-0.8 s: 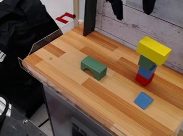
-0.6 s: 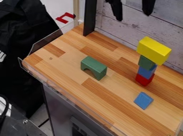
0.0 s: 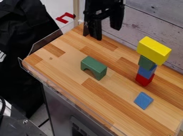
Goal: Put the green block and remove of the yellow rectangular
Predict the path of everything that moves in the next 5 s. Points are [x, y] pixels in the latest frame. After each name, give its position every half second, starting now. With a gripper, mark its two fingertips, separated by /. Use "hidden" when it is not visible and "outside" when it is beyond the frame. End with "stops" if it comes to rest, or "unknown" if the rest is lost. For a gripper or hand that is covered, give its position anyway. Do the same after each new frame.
green arch block: [94, 68] [94, 68] [94, 68] [94, 68] [94, 68] [94, 68] [94, 67] [103, 45] [150, 1] hidden [172, 1]
black robot gripper: [98, 39]/[117, 30] [96, 49]/[112, 39] [92, 54]/[108, 45] [88, 58]/[103, 50] [88, 65]/[101, 57] [90, 72]/[103, 62] [92, 73]/[102, 64] [102, 52]/[111, 43] [148, 6]/[157, 0] outside outside

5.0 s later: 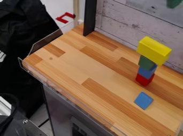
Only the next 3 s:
green arch block: [172, 1] [169, 12] [167, 23] [164, 30] [163, 35] [161, 39] [160, 41]
black robot gripper: outside outside [165, 34]/[175, 25] [164, 36]/[174, 27] [162, 38]/[173, 31] [160, 41]/[172, 34] [159, 43]/[172, 36]

